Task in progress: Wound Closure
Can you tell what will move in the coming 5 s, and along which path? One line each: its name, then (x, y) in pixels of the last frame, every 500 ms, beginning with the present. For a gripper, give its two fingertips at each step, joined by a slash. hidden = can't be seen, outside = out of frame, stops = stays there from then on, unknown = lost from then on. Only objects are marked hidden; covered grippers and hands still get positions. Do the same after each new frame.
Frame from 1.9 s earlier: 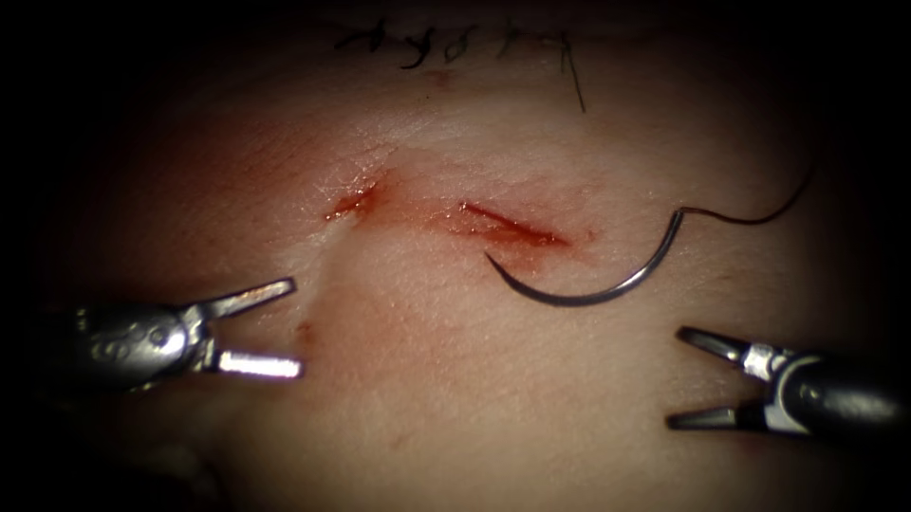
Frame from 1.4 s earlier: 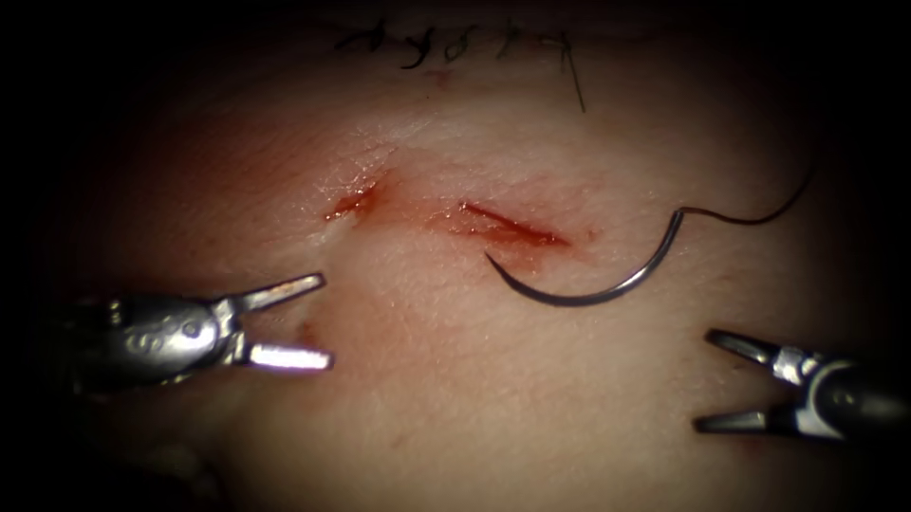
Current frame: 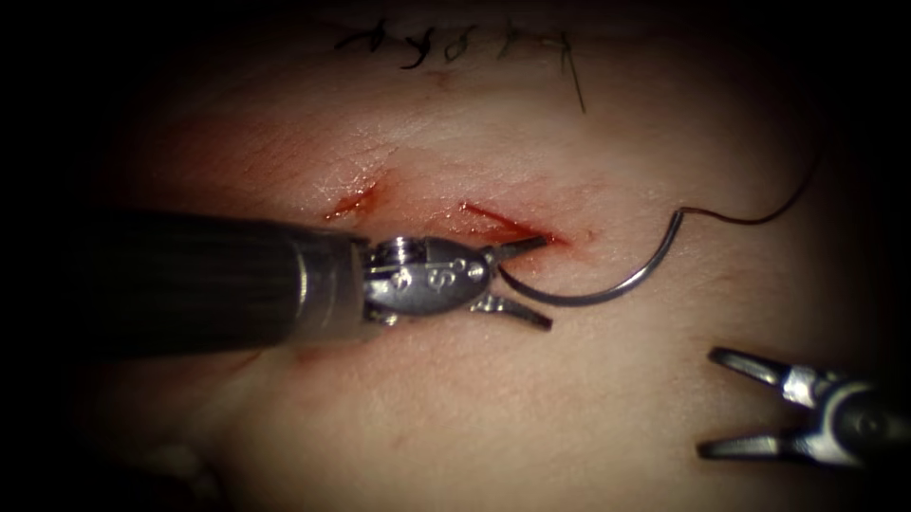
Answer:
curved suture needle: (595, 276) (595, 276) (595, 276) (576, 259) (545, 254) (511, 252) (509, 255) (515, 260) (527, 265) (532, 267) (564, 253)
brown suture thread: (766, 208) (766, 208) (766, 205) (709, 129) (662, 100) (618, 83) (631, 89) (658, 102) (679, 112) (672, 124) (733, 131)
left gripper: (547, 242)/(551, 326) (541, 240)/(537, 324) (541, 253)/(532, 327) (528, 280)/(524, 312) (501, 287)/(500, 309) (470, 288)/(471, 310) (469, 285)/(472, 307) (476, 279)/(479, 303) (485, 280)/(490, 306) (492, 277)/(495, 303) (447, 250)/(457, 346)
right gripper: (710, 354)/(699, 449) (712, 356)/(699, 451) (707, 357)/(695, 452) (691, 363)/(676, 461) (659, 302)/(626, 392) (623, 223)/(569, 305) (610, 200)/(554, 278) (601, 190)/(549, 266) (584, 192)/(531, 267) (561, 236)/(544, 273) (612, 213)/(598, 243)

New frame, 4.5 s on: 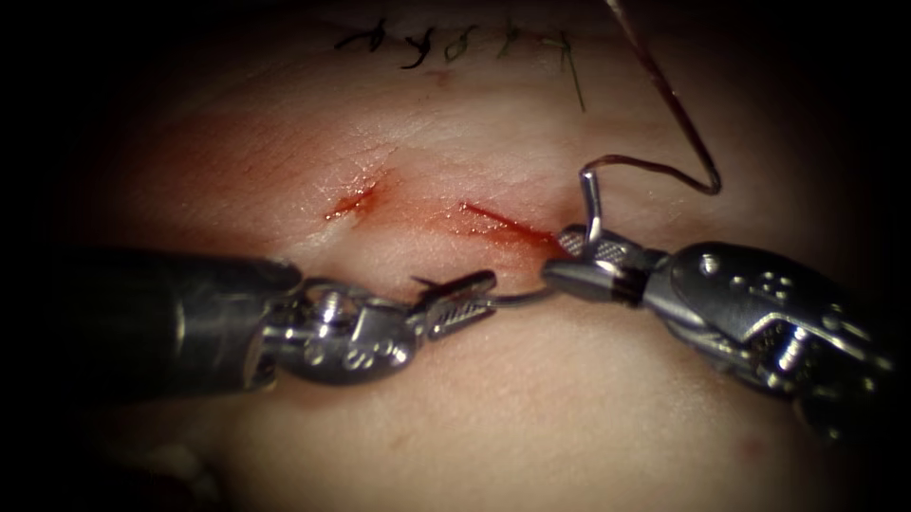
curved suture needle: (532, 267) (564, 253) (537, 277) (510, 302) (492, 317) (474, 332) (467, 333) (455, 346) (491, 294) (496, 280) (502, 269)
brown suture thread: (672, 124) (733, 131) (662, 183) (591, 235) (549, 282) (508, 329) (455, 356) (413, 377) (505, 171) (489, 131) (478, 100)
left gripper: (492, 277)/(495, 303) (447, 250)/(457, 346) (466, 245)/(465, 350) (485, 239)/(473, 354) (488, 271)/(477, 362) (490, 303)/(482, 370) (491, 336)/(487, 361) (478, 361)/(474, 381) (514, 346)/(512, 364) (523, 321)/(524, 336) (534, 302)/(535, 313)
right gripper: (561, 236)/(544, 273) (612, 213)/(598, 243) (574, 233)/(568, 265) (537, 252)/(538, 287) (522, 265)/(526, 303) (507, 278)/(514, 319) (491, 292)/(501, 336) (508, 222)/(517, 336) (613, 164)/(591, 265) (582, 152)/(547, 239) (550, 146)/(507, 220)

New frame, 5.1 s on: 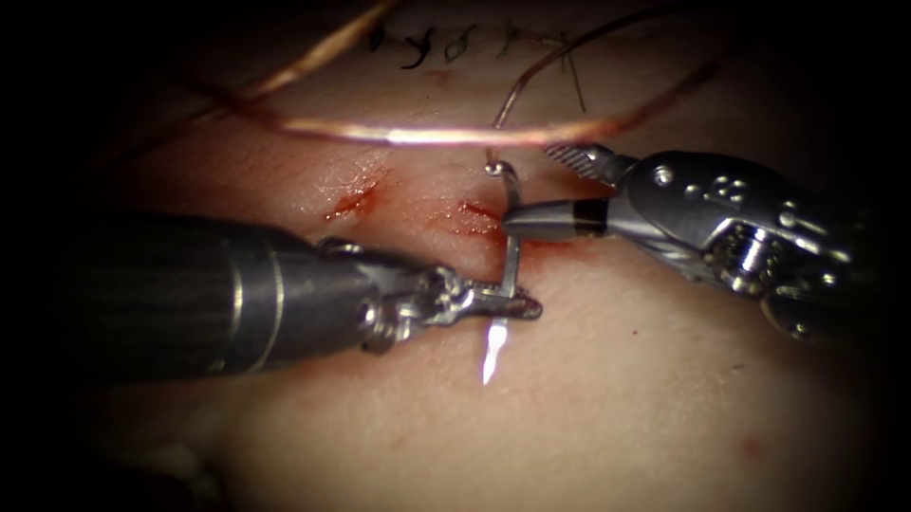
curved suture needle: (504, 269) (506, 278) (506, 282) (506, 284) (507, 288) (526, 239) (550, 176) (528, 127) (514, 117) stops
brown suture thread: (480, 100) (482, 128) (484, 145) (484, 151) (484, 158) (490, 224) (497, 304) (447, 346) (440, 364) (431, 373) (427, 377)
left gripper: (537, 302)/(538, 313) (538, 311)/(540, 323) (539, 315)/(540, 327) (541, 318)/(541, 329) (540, 323)/(540, 335) (500, 299)/(511, 355) (450, 267)/(475, 379) (470, 310)/(482, 365) (488, 311)/(496, 354) (492, 308)/(499, 342) (496, 308)/(501, 336)
right gripper: (544, 148)/(503, 220) (528, 161)/(494, 237) (509, 188)/(489, 243) (503, 173)/(473, 246) (488, 191)/(473, 235) (501, 152)/(493, 185) (522, 95)/(516, 127) (504, 59)/(500, 87) (496, 60)/(491, 89) stops

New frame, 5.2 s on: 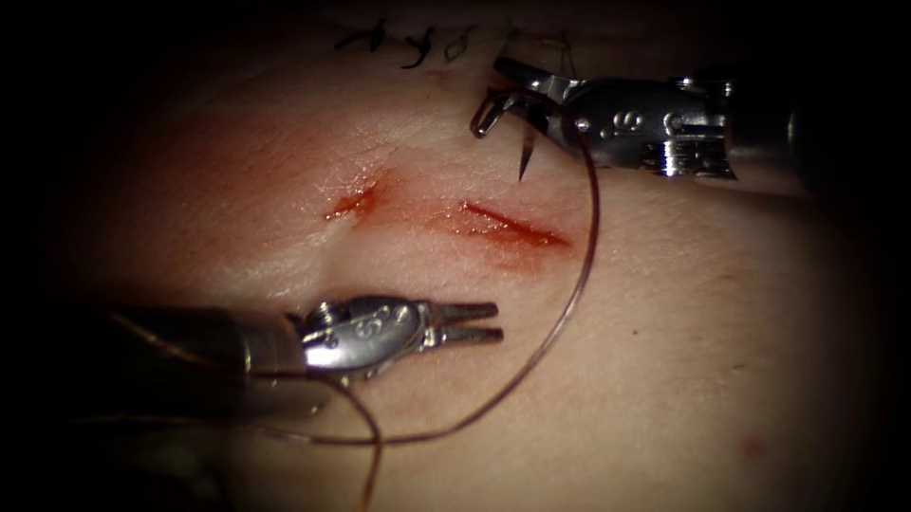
curved suture needle: (512, 121) (503, 124) (501, 134) (493, 156) (491, 164) (490, 168) (490, 172) (478, 205) (473, 231) (470, 245) (478, 247)
brown suture thread: (427, 377) (421, 378) (420, 383) (405, 395) (401, 401) (401, 406) (401, 410) (462, 382) (476, 386) (473, 394) (497, 394)
left gripper: (497, 309)/(503, 336) (498, 311)/(503, 334) (497, 309)/(503, 332) (497, 309)/(501, 329) (493, 293)/(497, 311) (488, 273)/(491, 290) (483, 253)/(485, 269) (474, 263)/(476, 277) (467, 267)/(469, 281) stops
right gripper: (495, 64)/(490, 95) (483, 67)/(478, 100) (480, 78)/(475, 110) (472, 99)/(466, 129) (469, 107)/(464, 136) (469, 110)/(464, 139) (468, 114)/(464, 142) (456, 147)/(452, 175) (450, 175)/(446, 206) (446, 191)/(441, 223) (454, 192)/(448, 225)

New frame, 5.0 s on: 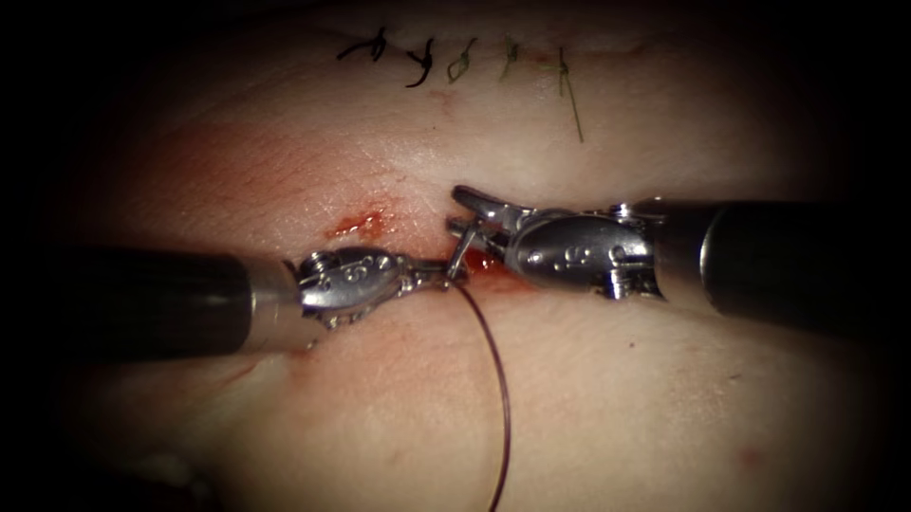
curved suture needle: (478, 247) (478, 250) (488, 236) (498, 221) (508, 206) (502, 217) (495, 228) (492, 239) (491, 250) (495, 255) (508, 226)
brown suture thread: (497, 394) (498, 394) (510, 391) (522, 387) (534, 384) (524, 369) (514, 354) (505, 352) (497, 358) (498, 370) (477, 415)
left gripper: (464, 266)/(465, 280) (463, 267)/(464, 282) (464, 267)/(465, 281) (464, 267)/(466, 280) (465, 267)/(467, 279) (467, 269)/(469, 281) (469, 270)/(470, 282) (470, 271)/(471, 283) (470, 272)/(471, 283) (467, 270)/(468, 282) (491, 276)/(491, 287)
right gripper: (454, 192)/(448, 225) (455, 195)/(450, 226) (466, 179)/(459, 210) (476, 164)/(468, 195) (487, 148)/(477, 179) (482, 159)/(472, 190) (477, 169)/(466, 201) (475, 181)/(463, 213) (475, 193)/(461, 226) (484, 201)/(470, 233) (497, 172)/(484, 202)

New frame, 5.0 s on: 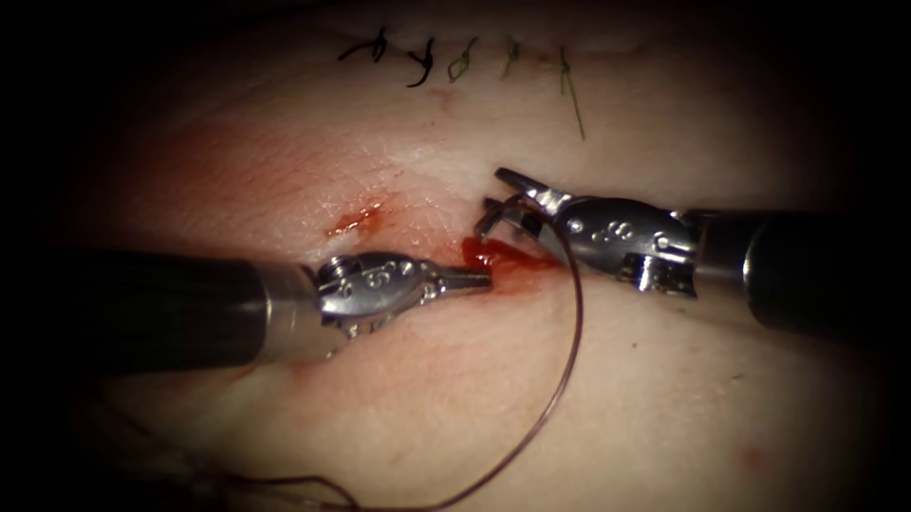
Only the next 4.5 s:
curved suture needle: (508, 226) (517, 202) (518, 198) (520, 194) (521, 191) (518, 198) (507, 219) (495, 250) (493, 263) (496, 248)
brown suture thread: (477, 415) (470, 420) (463, 363) (463, 242) (463, 121) (477, 82) (486, 63) (563, 55) (495, 49) (512, 47)
right gripper: (497, 172)/(484, 202) (495, 149)/(485, 179) (500, 138)/(487, 166) (508, 127)/(493, 151) (517, 117)/(500, 137) (514, 124)/(495, 139) (503, 142)/(484, 160) (488, 192)/(469, 206) (485, 203)/(463, 220) (496, 181)/(465, 212)

